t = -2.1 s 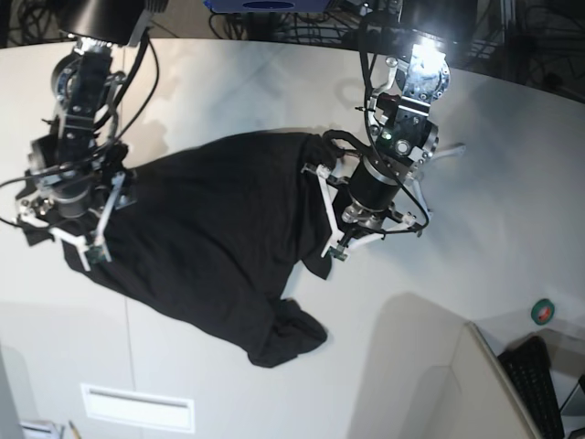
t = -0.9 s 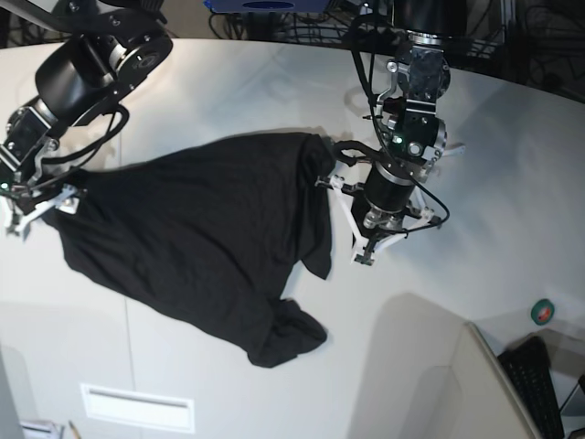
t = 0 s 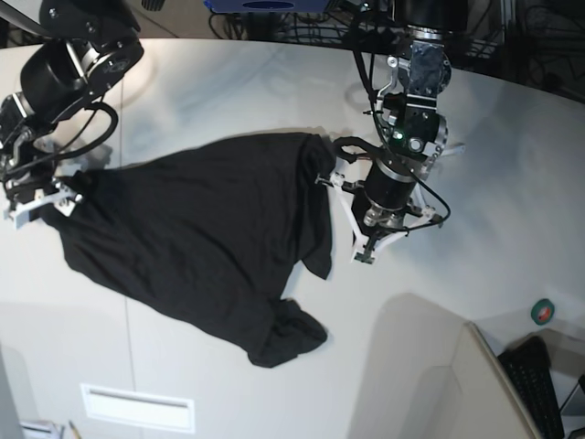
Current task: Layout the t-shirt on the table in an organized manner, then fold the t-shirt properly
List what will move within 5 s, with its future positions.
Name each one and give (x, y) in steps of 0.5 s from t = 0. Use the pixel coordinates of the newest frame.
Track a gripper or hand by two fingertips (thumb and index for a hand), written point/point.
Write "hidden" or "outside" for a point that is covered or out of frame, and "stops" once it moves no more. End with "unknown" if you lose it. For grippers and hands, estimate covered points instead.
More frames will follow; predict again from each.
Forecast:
black t-shirt: (216, 234) (208, 229) (199, 224) (190, 224) (201, 231) (207, 231) stops
robot's left gripper: (361, 254)/(361, 254) (361, 254)/(361, 254) (360, 245)/(360, 245) (358, 242)/(358, 242) (360, 242)/(359, 242) (358, 237)/(358, 237) (357, 238)/(357, 238) (373, 274)/(373, 274) (397, 330)/(397, 330) (379, 351)/(379, 351) (345, 369)/(342, 368)
robot's right gripper: (81, 203)/(52, 177) (84, 187)/(83, 187) (54, 192)/(53, 191) (125, 248)/(124, 248) (190, 253)/(189, 254) (241, 248)/(225, 269) (223, 258)/(203, 284) (95, 274)/(95, 274) (69, 215)/(69, 215) (61, 186)/(61, 186) (33, 167)/(33, 167)

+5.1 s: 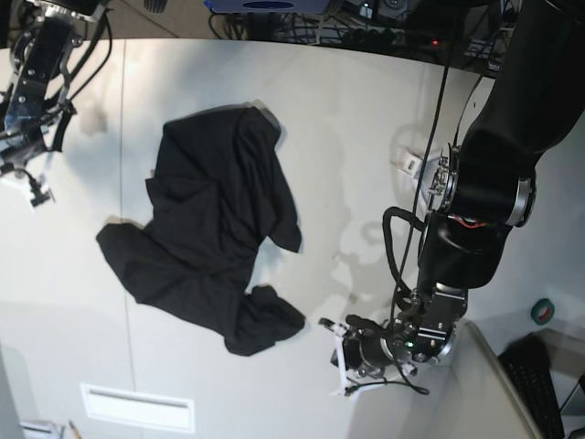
robot's left gripper: (343, 371)/(339, 369) (349, 362)/(345, 361) (331, 333)/(327, 332) (339, 327)/(335, 327) (340, 323)/(331, 322) (310, 329)/(301, 328) (330, 314)/(320, 315) (319, 321)/(309, 321) (303, 323)/(270, 316) (329, 317)/(277, 313) (314, 318)/(261, 312)
robot's right gripper: (23, 157)/(23, 157) (17, 134)/(17, 134) outside outside outside outside outside outside outside outside outside

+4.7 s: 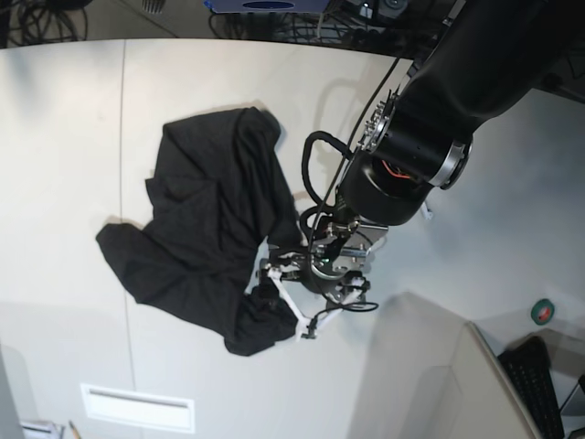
robot's left gripper: (327, 316)/(274, 312) (320, 318)/(267, 313) (292, 329)/(239, 316) (291, 324)/(277, 321) (308, 329)/(284, 330) (343, 318)/(295, 327) (314, 320)/(266, 320) (297, 319)/(278, 319) (284, 326)/(283, 326) (329, 326)/(283, 332) (325, 328)/(278, 330)

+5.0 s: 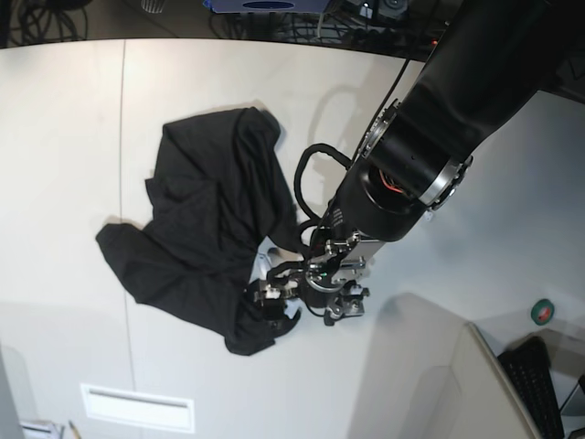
robot's left gripper: (325, 328)/(278, 330) (289, 363)/(241, 356) (260, 368)/(217, 358) (266, 377)/(217, 369) (278, 375)/(228, 364) (267, 381)/(224, 371) (270, 380)/(226, 368) (309, 363)/(270, 353) (345, 336)/(307, 331) (357, 326)/(320, 321) (372, 314)/(334, 312)
robot's right gripper: outside outside outside outside outside outside outside outside outside (12, 209)/(12, 209) (99, 184)/(99, 184)

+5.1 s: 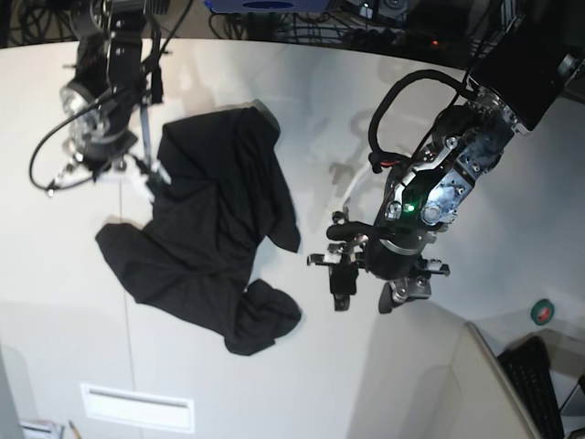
human hand: outside outside outside outside outside outside (108, 195)/(116, 219) (260, 263)/(269, 276) (389, 322)/(400, 328) (425, 346)/(443, 358) (461, 249)/(472, 262)
robot's left gripper: (378, 313)/(341, 312) (385, 321)/(348, 320) (385, 323)/(348, 322) (385, 323)/(348, 323) (385, 323)/(348, 322) (385, 323)/(348, 323) (383, 319)/(346, 318) (383, 310)/(346, 310) (383, 313)/(346, 312) (382, 299)/(345, 298) (380, 286)/(343, 285)
robot's right gripper: (106, 170)/(106, 170) (167, 82)/(167, 82) (131, 38)/(131, 38) outside outside outside outside outside outside outside outside

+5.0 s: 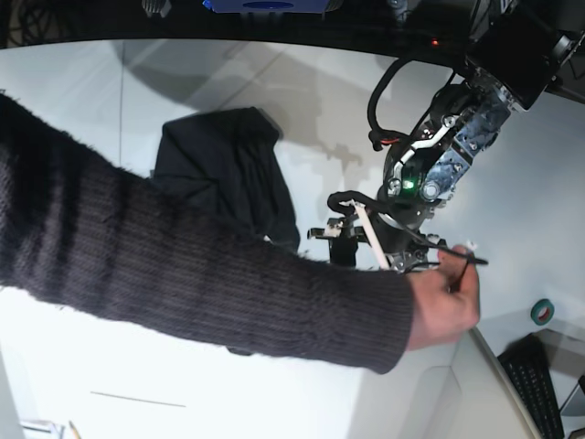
human hand: (461, 249)/(472, 262) (431, 204)/(442, 225) (418, 212)/(430, 243) (298, 351)/(294, 366) (8, 109)/(5, 123) outside (299, 123)/(342, 202) (326, 111)/(366, 143) (341, 91)/(381, 100) (350, 64)/(391, 69) (358, 37)/(400, 38)
robot's left gripper: (380, 286)/(343, 285) (375, 267)/(338, 264) (374, 267)/(337, 264) (370, 261)/(333, 258) (369, 240)/(331, 235) (369, 199)/(331, 195) (368, 176)/(329, 172) (373, 158)/(333, 152) (374, 141)/(334, 134) (382, 128)/(342, 119) (384, 117)/(345, 108)

